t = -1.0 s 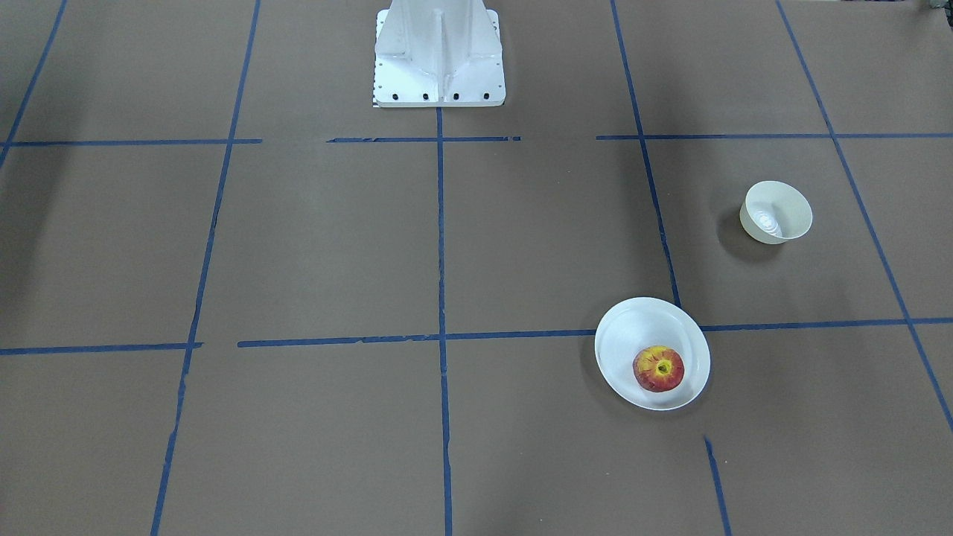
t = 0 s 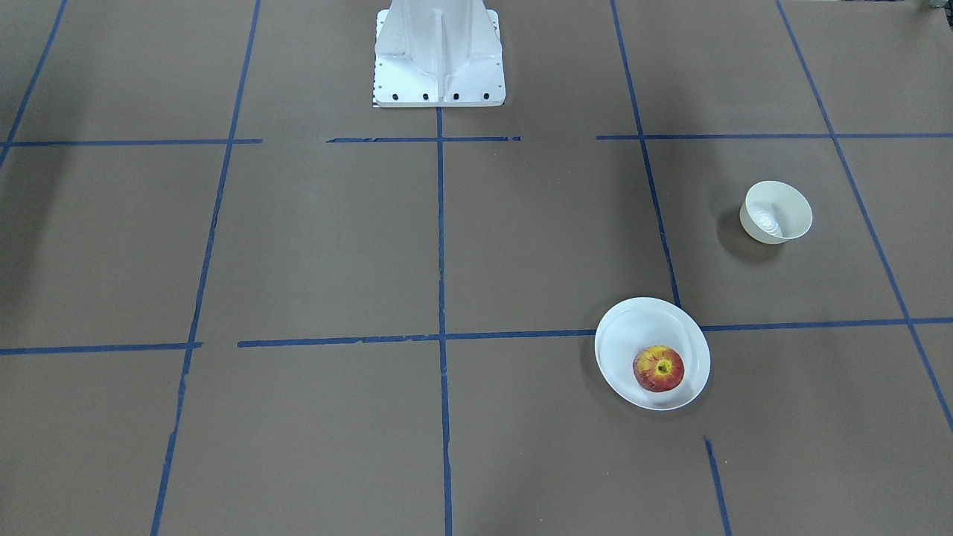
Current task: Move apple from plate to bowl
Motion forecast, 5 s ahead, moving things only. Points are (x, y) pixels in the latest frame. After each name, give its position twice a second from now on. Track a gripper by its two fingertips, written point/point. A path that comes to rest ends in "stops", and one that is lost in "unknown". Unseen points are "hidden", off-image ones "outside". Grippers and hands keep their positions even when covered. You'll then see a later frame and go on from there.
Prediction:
red-yellow apple: (658, 368) (658, 368) (658, 368) (658, 368) (658, 368) (658, 368) (669, 369) (683, 370) (715, 345) (785, 268) (854, 191)
robot's left gripper: outside outside/(952, 210) (865, 284)/(801, 276) (751, 338)/(693, 340) (703, 360)/(647, 367) (685, 365)/(632, 372) (676, 362)/(627, 368) (681, 368)/(641, 374) (720, 343)/(677, 348) (797, 248)/(751, 248) (871, 184)/(828, 185)

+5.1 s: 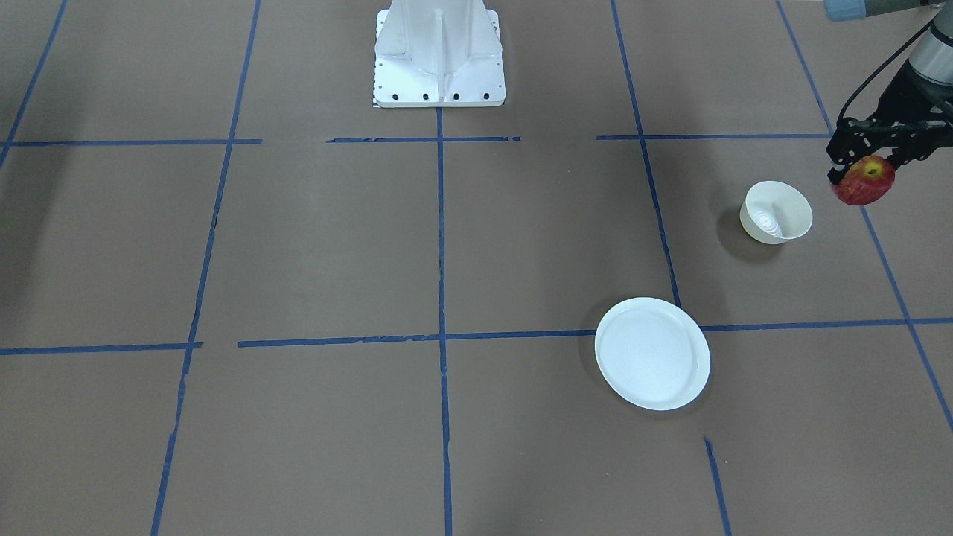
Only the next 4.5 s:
red-yellow apple: (864, 180) (823, 194) (794, 203) (787, 206) (785, 214) stops
robot's left gripper: (873, 181)/(830, 183) (834, 196)/(798, 198) (799, 202)/(765, 204) (797, 203)/(762, 204) (801, 199)/(757, 201) (840, 197)/(792, 194) outside/(935, 178) outside stops

